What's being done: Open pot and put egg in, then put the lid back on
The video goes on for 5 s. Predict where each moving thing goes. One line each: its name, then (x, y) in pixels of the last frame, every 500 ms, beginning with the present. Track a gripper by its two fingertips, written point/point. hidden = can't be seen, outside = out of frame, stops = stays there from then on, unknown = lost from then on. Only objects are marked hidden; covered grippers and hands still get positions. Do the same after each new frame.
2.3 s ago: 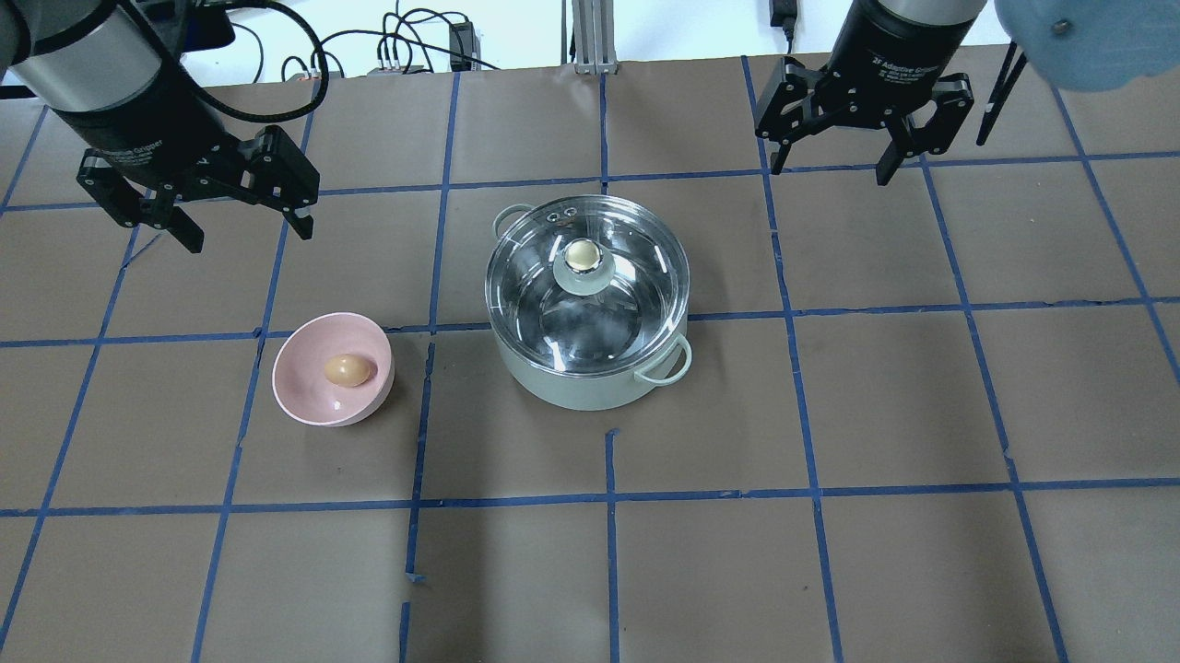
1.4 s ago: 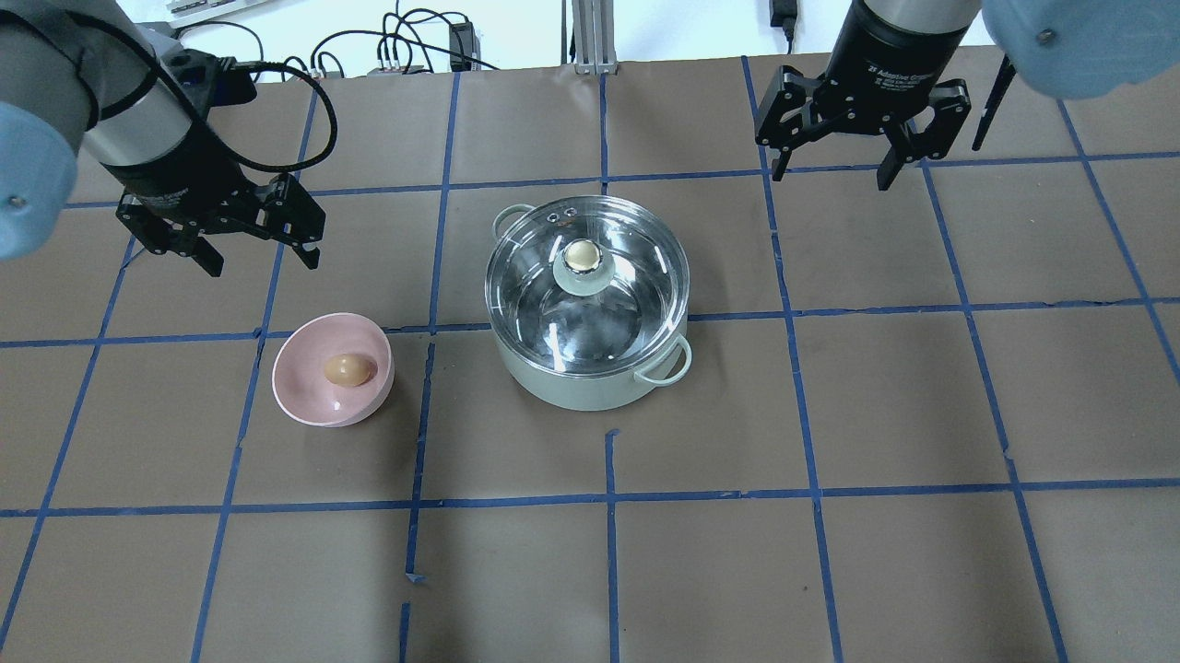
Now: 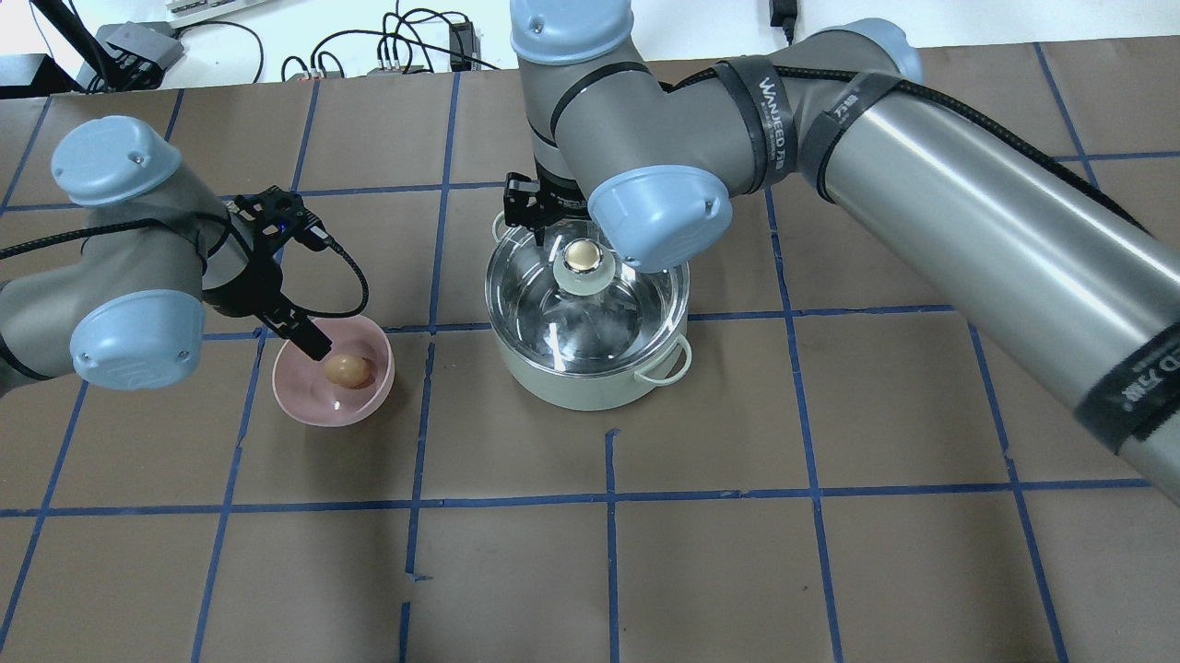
glass pot lid: (586, 284) (586, 284) (587, 279) (621, 258) (699, 221) (798, 216) (844, 219) stops
brown egg: (347, 370) (347, 370) (347, 370) (347, 370) (347, 370) (347, 370) (347, 370) (347, 363) (350, 365) (347, 356) (339, 337)
robot's left gripper: (278, 317)/(325, 356) (292, 330)/(328, 375) (312, 353)/(341, 402) (324, 356)/(345, 408) (332, 345)/(346, 399) (341, 342)/(350, 397) (343, 347)/(353, 399) (348, 355)/(355, 399) (351, 363)/(355, 392) (348, 356)/(353, 385) (336, 334)/(343, 364)
robot's right gripper: (546, 238)/(624, 245) (551, 260)/(624, 266) (565, 266)/(606, 270) (574, 233)/(617, 237) (701, 177)/(751, 182) (817, 189)/(870, 192) (822, 184)/(874, 186) (824, 186)/(876, 187) (824, 187)/(876, 188) (825, 191)/(877, 191) (825, 197)/(876, 197)

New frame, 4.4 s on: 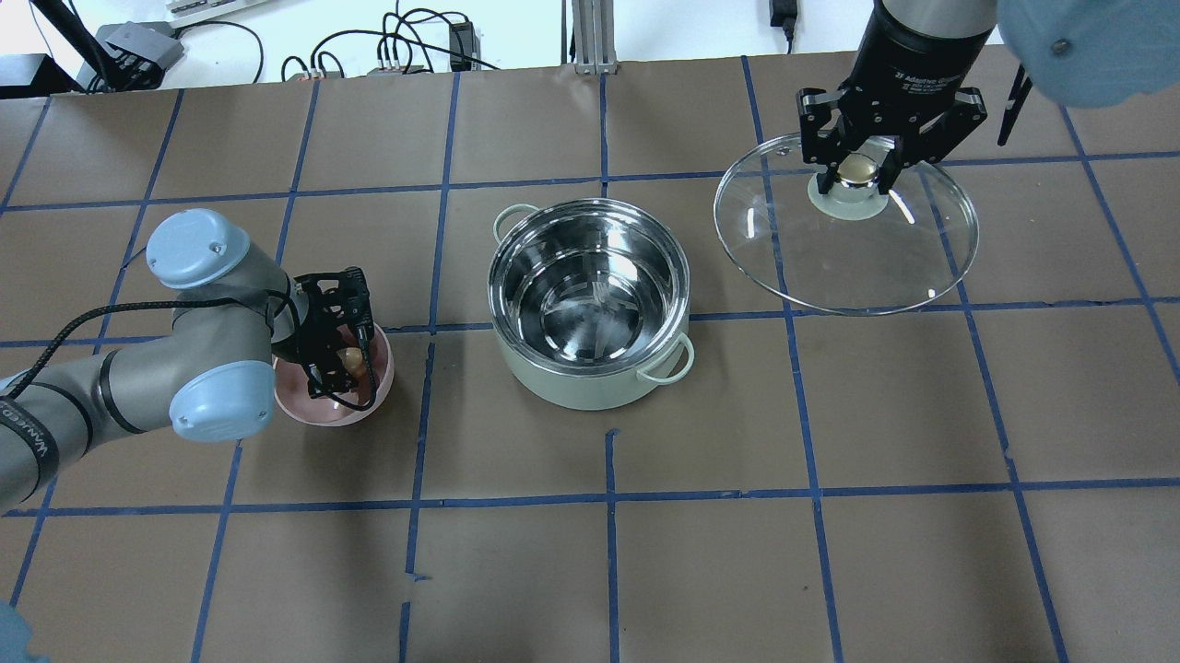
glass pot lid: (846, 223) (846, 228) (852, 229) (858, 231) (865, 232) stops
brown egg: (348, 359) (340, 340) (379, 313) (426, 286) (472, 258) (498, 258) hidden hidden hidden (537, 295) (533, 296)
robot's left gripper: (349, 358)/(354, 387) (339, 338)/(345, 368) (338, 298)/(352, 326) (414, 254)/(441, 275) (466, 253)/(499, 269) (485, 250)/(519, 265) (499, 257)/(532, 272) (514, 263)/(546, 278) (510, 261)/(555, 283) (457, 221)/(517, 251) (314, 208)/(394, 224)
robot's right gripper: (825, 190)/(877, 190) (826, 195)/(877, 196) (825, 200)/(876, 200) (825, 201)/(875, 201) (839, 201)/(892, 199) stops

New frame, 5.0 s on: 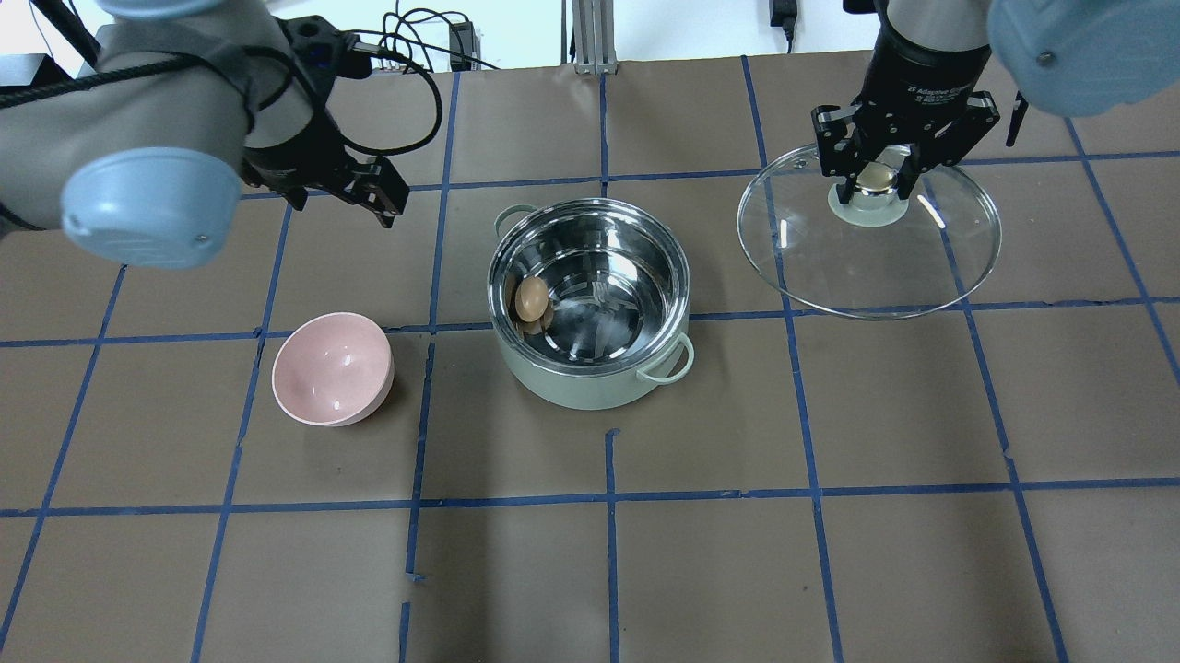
glass pot lid: (868, 228) (761, 219) (682, 226) (624, 244) (596, 258) (589, 269) stops
robot's left gripper: (314, 208)/(394, 224) (250, 228)/(342, 238) (228, 252)/(324, 254) (204, 257)/(306, 256) (199, 256)/(301, 255) stops
robot's right gripper: (845, 200)/(896, 196) (766, 184)/(815, 182) (634, 198)/(681, 200) (575, 223)/(619, 224) (557, 246)/(599, 247) stops

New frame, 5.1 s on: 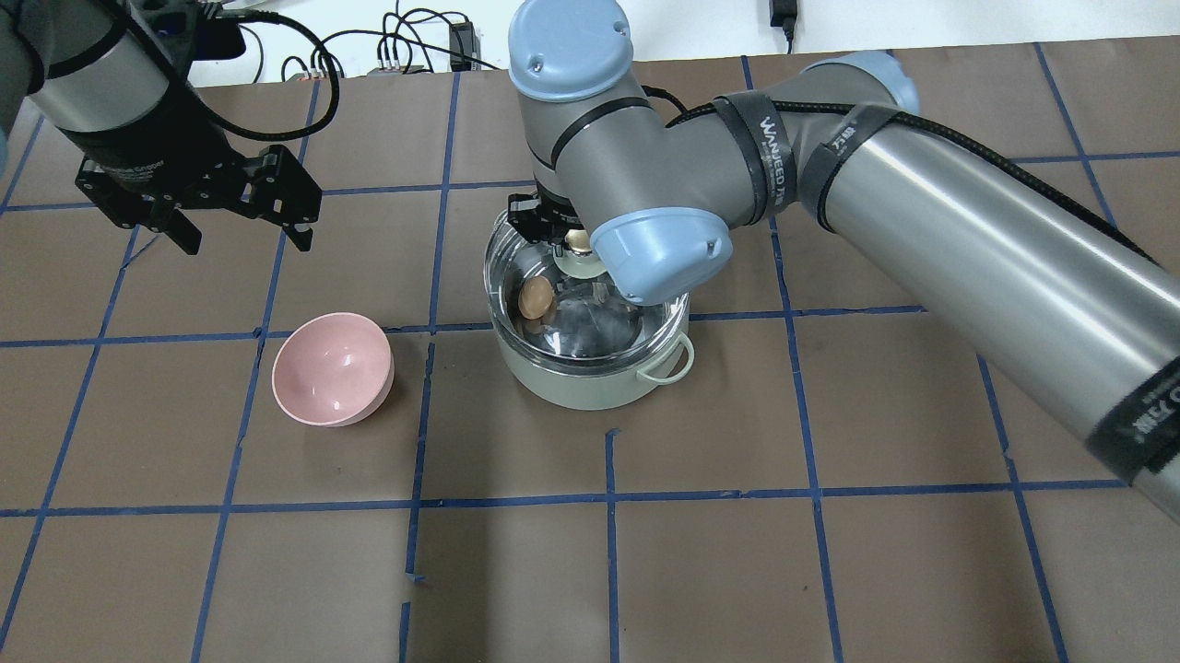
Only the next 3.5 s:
robot's right gripper: (564, 250)/(606, 251) (564, 249)/(609, 250) (561, 244)/(613, 245) (607, 204)/(665, 208) (679, 158)/(767, 167) (816, 157)/(915, 160) (807, 174)/(903, 175) (788, 181)/(882, 182)

